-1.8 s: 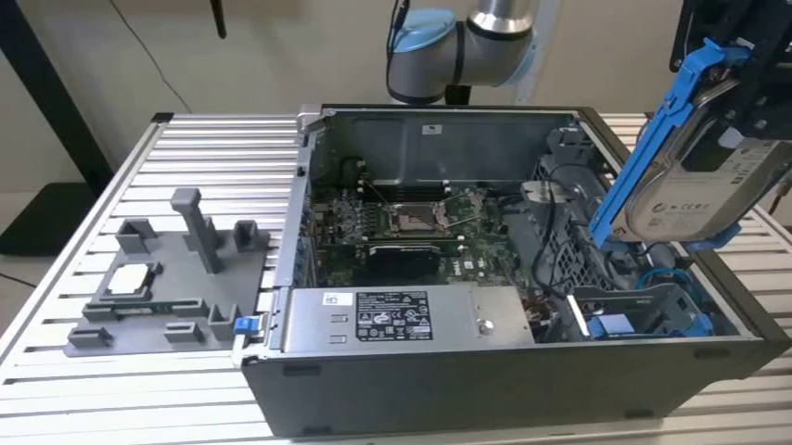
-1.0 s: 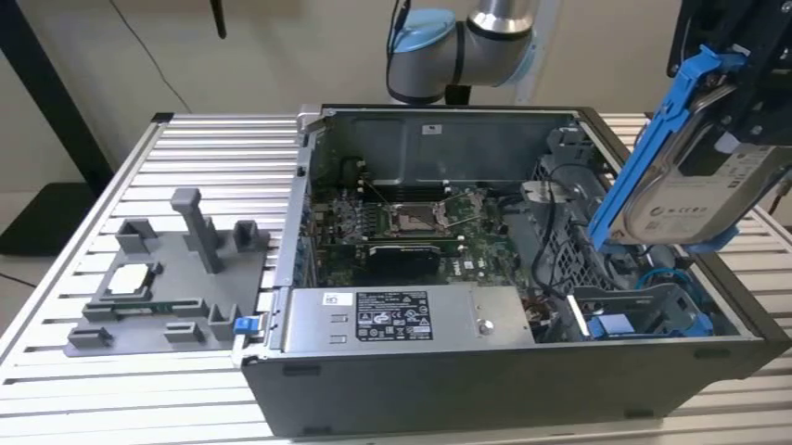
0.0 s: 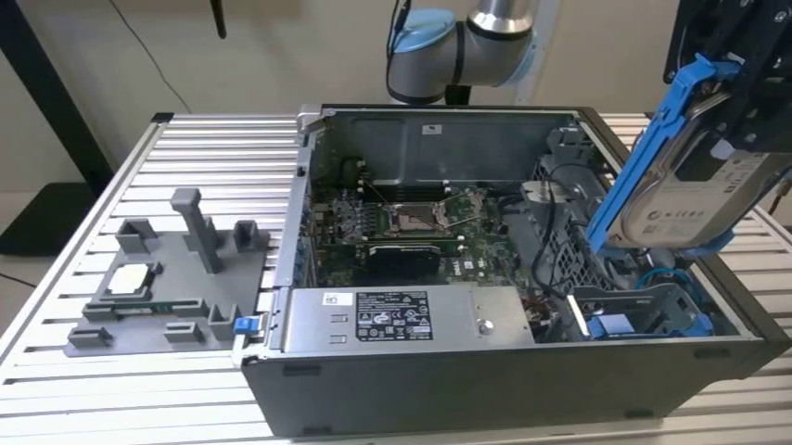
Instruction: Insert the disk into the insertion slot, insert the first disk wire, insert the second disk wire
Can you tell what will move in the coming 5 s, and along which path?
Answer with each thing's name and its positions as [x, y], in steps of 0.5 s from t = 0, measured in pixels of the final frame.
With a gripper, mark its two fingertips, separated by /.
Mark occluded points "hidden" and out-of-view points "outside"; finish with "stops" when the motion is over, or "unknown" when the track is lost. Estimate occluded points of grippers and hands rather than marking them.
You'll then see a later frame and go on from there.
hard disk in blue caddy: [707, 162] [704, 167] [701, 171] [698, 176] [694, 183] [690, 191] [687, 197] [686, 202] [686, 206] [685, 210] [684, 215]
gripper: [678, 170]/[678, 170] [676, 173]/[676, 173] [674, 177]/[674, 177] [671, 183]/[671, 183] [667, 190]/[667, 190] [663, 198]/[663, 198] [660, 205]/[660, 205] [658, 210]/[658, 210] [658, 214]/[658, 214] [659, 216]/[659, 216] [658, 220]/[658, 220]

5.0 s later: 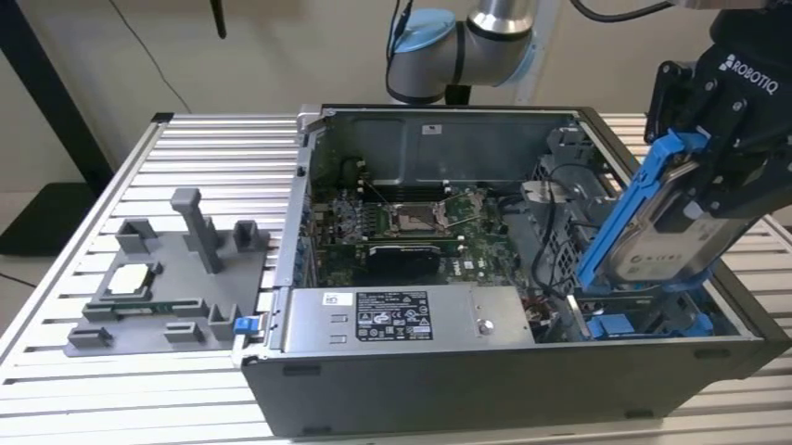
hard disk in blue caddy: [684, 215] [684, 220] [684, 225] [683, 230] [680, 235] [676, 240] [673, 245] [670, 250] [665, 257] [658, 265] [652, 273]
gripper: [658, 220]/[658, 220] [658, 225]/[658, 225] [660, 229]/[660, 229] [660, 233]/[660, 233] [658, 237]/[658, 237] [655, 242]/[655, 242] [652, 245]/[652, 245] [651, 249]/[651, 249] [646, 255]/[646, 255] [642, 261]/[642, 261] [637, 268]/[637, 268]

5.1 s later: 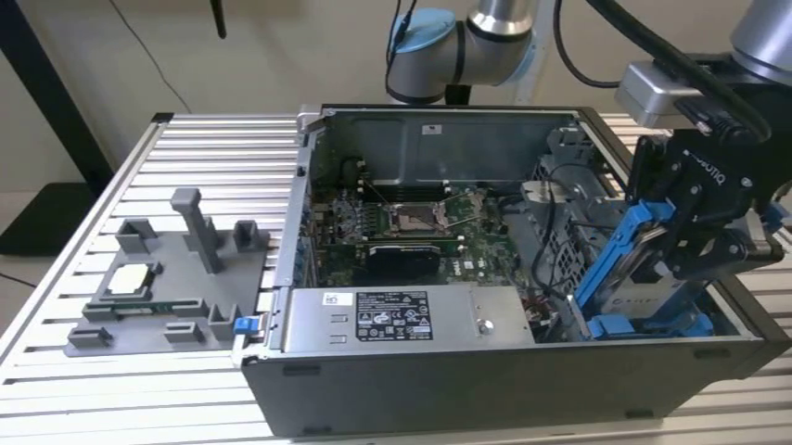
hard disk in blue caddy: [651, 274] [640, 292] [629, 309] [618, 326] [611, 336] stops
gripper: [636, 269]/[636, 269] [633, 275]/[633, 275] [632, 276]/[632, 276] [618, 231]/[665, 307] [622, 224]/[672, 300] [627, 215]/[678, 292] [626, 210]/[676, 286] [626, 202]/[672, 277] [620, 198]/[664, 270] stops

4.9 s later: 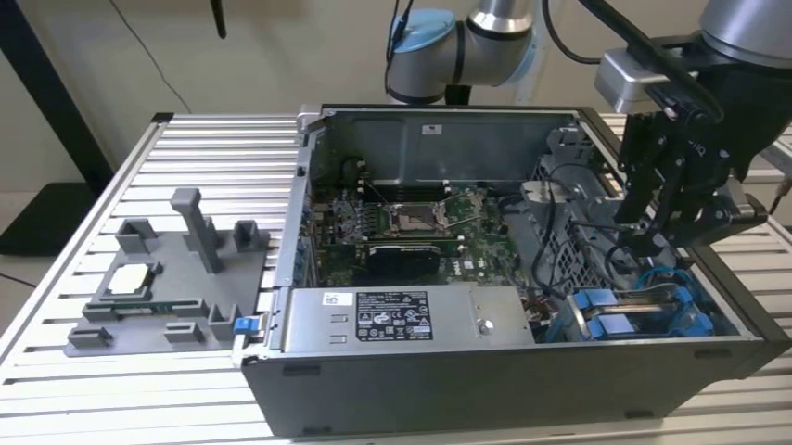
gripper: [618, 196]/[665, 267] [615, 197]/[664, 267] [614, 197]/[664, 268] [631, 239]/[631, 239] [630, 238]/[630, 238] [629, 238]/[629, 238] [629, 238]/[629, 238] [629, 238]/[629, 238] [630, 238]/[630, 238] [634, 240]/[634, 240] [638, 246]/[638, 246]

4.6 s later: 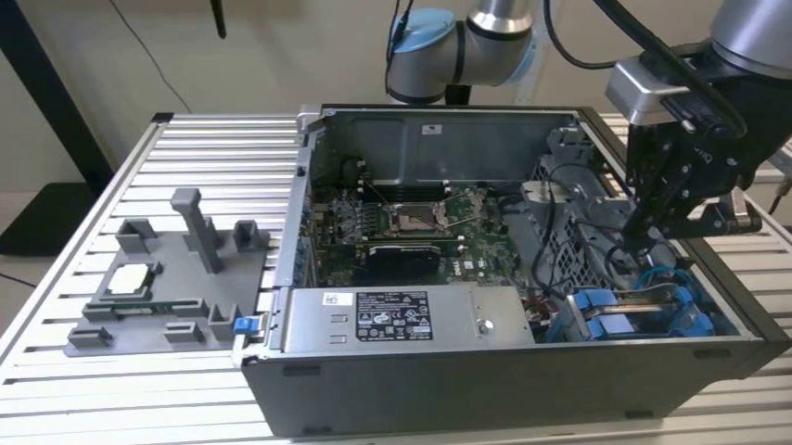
black disk cable: [604, 229] [606, 233] [609, 236] [611, 238] [613, 239] [615, 239] [618, 238] stops
gripper: [635, 240]/[635, 240] [638, 248]/[638, 248] [641, 259]/[641, 259] [642, 267]/[642, 267] [644, 271]/[644, 271] [648, 273]/[648, 273] [653, 274]/[653, 274] [657, 276]/[657, 276] [657, 279]/[657, 279] stops

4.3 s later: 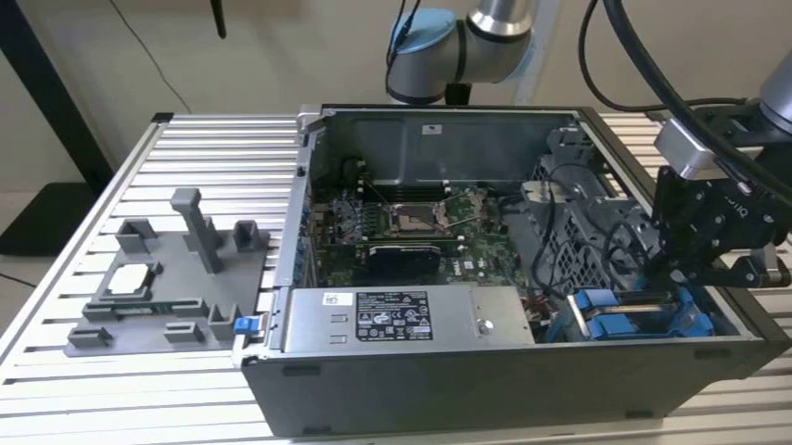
gripper: [656, 280]/[656, 280] [657, 283]/[657, 283] [657, 284]/[657, 284] [657, 286]/[657, 286] [658, 286]/[658, 286] [656, 289]/[656, 289] [642, 247]/[687, 322] [645, 243]/[691, 318] [651, 234]/[699, 309] [656, 224]/[706, 300] [658, 216]/[708, 291]

